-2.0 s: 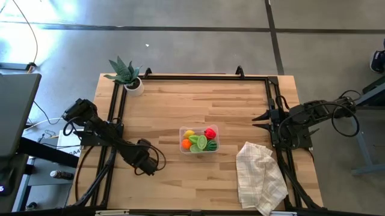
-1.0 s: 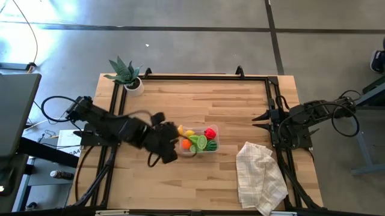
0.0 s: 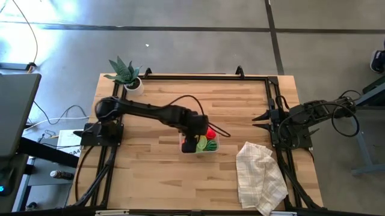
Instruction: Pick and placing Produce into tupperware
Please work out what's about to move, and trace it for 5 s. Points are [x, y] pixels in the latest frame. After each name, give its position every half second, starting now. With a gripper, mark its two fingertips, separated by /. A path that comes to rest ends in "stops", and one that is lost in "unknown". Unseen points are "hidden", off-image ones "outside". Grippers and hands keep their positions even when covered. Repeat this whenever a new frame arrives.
robot's left gripper: [196, 133]/[196, 140] [193, 134]/[193, 140] [192, 132]/[192, 138] [190, 133]/[190, 139] [190, 133]/[190, 139] [190, 132]/[190, 141] [194, 131]/[195, 139] [199, 126]/[199, 135] [185, 131]/[185, 141] [182, 134]/[182, 142] [182, 144]/[182, 148]

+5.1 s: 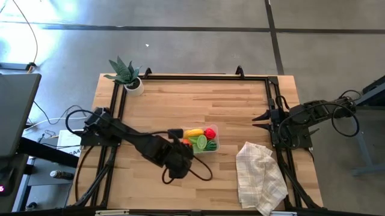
robot's left gripper: [186, 149]/[186, 151] [191, 141]/[191, 141] [173, 129]/[173, 129] [156, 123]/[156, 124] [145, 121]/[145, 121] [138, 113]/[138, 113] [133, 135]/[133, 135] [121, 118]/[121, 118] [119, 107]/[119, 107] [118, 105]/[118, 105] [128, 110]/[128, 110]
robot's right gripper: [252, 125]/[251, 121] [252, 125]/[251, 121] [251, 123]/[250, 121] [273, 119]/[270, 116] [272, 122]/[269, 119] [275, 117]/[272, 114] [274, 115]/[272, 112] [283, 108]/[283, 108] [289, 104]/[289, 104] [279, 111]/[279, 111] [263, 122]/[263, 122]

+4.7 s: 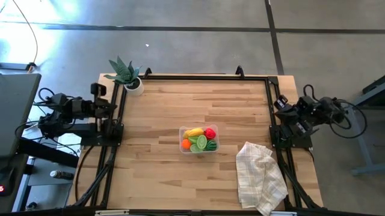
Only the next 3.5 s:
robot's left gripper: [118, 106]/[118, 106] [135, 114]/[135, 114] [142, 118]/[142, 118] [152, 125]/[152, 125] stops
robot's right gripper: [276, 114]/[276, 114] [260, 126]/[260, 126] [253, 130]/[253, 130] [245, 137]/[245, 137] stops

